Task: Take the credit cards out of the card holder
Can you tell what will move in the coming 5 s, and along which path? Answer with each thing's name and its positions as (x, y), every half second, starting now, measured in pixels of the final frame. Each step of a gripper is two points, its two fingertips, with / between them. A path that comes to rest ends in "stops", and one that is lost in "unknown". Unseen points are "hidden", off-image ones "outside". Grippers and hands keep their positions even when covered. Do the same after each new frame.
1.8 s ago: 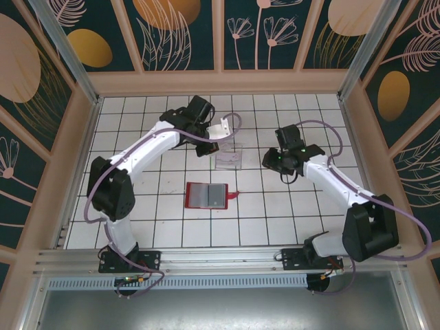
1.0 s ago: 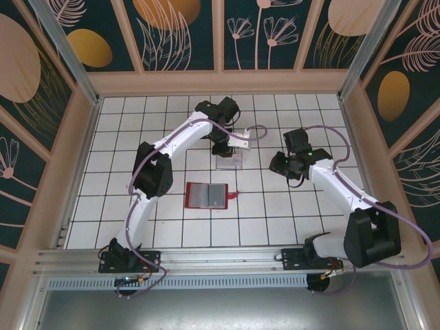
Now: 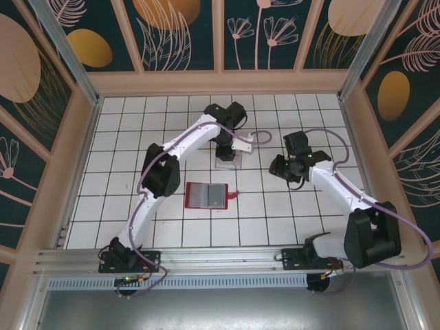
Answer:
robot's left gripper: (229, 155)/(228, 159) (235, 135)/(237, 144) (218, 131)/(225, 136) (211, 166)/(219, 166) (212, 190)/(221, 191) (211, 192)/(221, 192) (213, 191)/(216, 191) (200, 191)/(205, 192) (184, 197)/(189, 197) (200, 188)/(204, 187) (206, 194)/(209, 193)
robot's right gripper: (274, 170)/(280, 173) (262, 173)/(268, 175) (237, 188)/(245, 190) (233, 190)/(238, 191) (234, 192)/(238, 192) (235, 192)/(238, 193) (237, 193)/(238, 193) (238, 193)/(238, 193) (239, 193)/(243, 194) (235, 181)/(242, 181) (225, 192)/(231, 192)

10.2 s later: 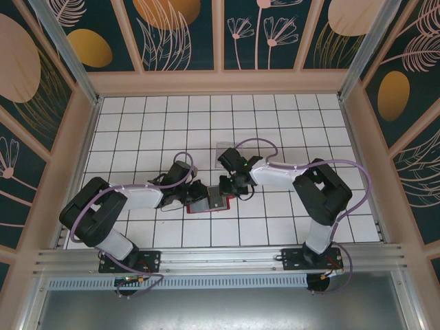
black credit card: (215, 197) (213, 198) (213, 198) (214, 198) (214, 198) (215, 198) (216, 198) (216, 198) (212, 198) (204, 197) (209, 179)
robot's left gripper: (206, 195)/(208, 194) (203, 195)/(204, 194) (201, 195)/(205, 194) (205, 197)/(210, 195) (205, 197)/(210, 195) (207, 197)/(211, 195) (206, 196)/(209, 195) (208, 196)/(210, 195) (204, 195)/(204, 195) (199, 192)/(200, 192) (200, 179)/(200, 179)
robot's right gripper: (224, 194)/(226, 194) (224, 194)/(226, 194) (224, 194)/(227, 194) (224, 194)/(227, 194) (224, 194)/(227, 194) (224, 194)/(227, 194) (224, 194)/(227, 194) (224, 194)/(226, 194) (225, 194)/(226, 195) (225, 195)/(227, 195) (226, 184)/(233, 185)

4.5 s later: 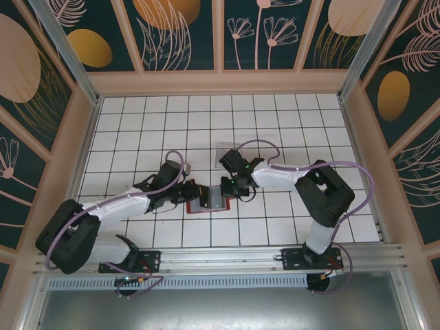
black credit card: (204, 197) (209, 179) (213, 161) (222, 148) (227, 144) stops
robot's left gripper: (199, 192)/(200, 192) (200, 179)/(200, 179) (210, 159)/(210, 160) (224, 142)/(224, 142) (229, 142)/(229, 142) (232, 145)/(232, 146) (237, 143)/(237, 143) (235, 145)/(235, 146) (233, 132)/(234, 139) (218, 110)/(224, 116) (200, 124)/(207, 125)
robot's right gripper: (225, 195)/(227, 195) (227, 184)/(234, 185) (251, 163)/(258, 165) (261, 165)/(268, 168) (265, 164)/(272, 167) (265, 167)/(272, 170) (266, 168)/(272, 171) (265, 169)/(272, 172) (265, 169)/(272, 172) (251, 178)/(258, 180) (235, 188)/(241, 189)

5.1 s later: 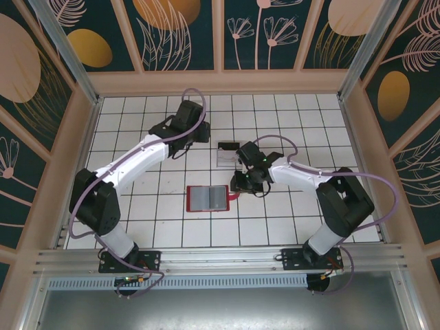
red card holder: (208, 199) (208, 199) (208, 199) (208, 199) (209, 199) (216, 200) (221, 201) (221, 201) (220, 201) (217, 201) (213, 200)
black credit card: (217, 197) (217, 197) (217, 197) (217, 197) (218, 198) (225, 199) (230, 200) (230, 200) (228, 200) (226, 200) (221, 199)
robot's left gripper: (200, 129)/(206, 129) (215, 177)/(222, 177) (217, 193)/(225, 194) (217, 195)/(223, 196) (218, 194)/(219, 194) (222, 192)/(223, 192) (220, 193)/(221, 193) (210, 189)/(216, 188) (191, 176)/(198, 174) (189, 180)/(196, 178) (186, 179)/(194, 177)
robot's right gripper: (234, 190)/(241, 190) (239, 186)/(246, 187) (254, 175)/(260, 177) (255, 177)/(262, 180) (255, 178)/(261, 180) (240, 183)/(245, 184) (229, 195)/(231, 195) (226, 197)/(229, 198) (213, 199)/(215, 200) (207, 201)/(209, 201) (201, 198)/(203, 198)

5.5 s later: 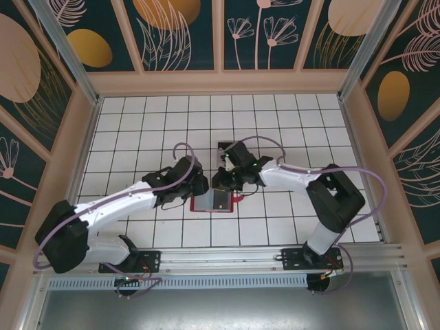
robot's left gripper: (199, 186)/(205, 184) (214, 191)/(219, 190) (214, 192)/(218, 191) (212, 194)/(216, 194) (211, 195)/(214, 194) (208, 195)/(210, 195) (207, 196)/(210, 195) (207, 196)/(210, 195) (200, 195)/(204, 195) (205, 194)/(209, 192) (204, 197)/(209, 195)
robot's right gripper: (213, 187)/(215, 187) (230, 194)/(233, 195) (229, 198)/(234, 199) (228, 197)/(232, 198) (226, 197)/(230, 198) stops

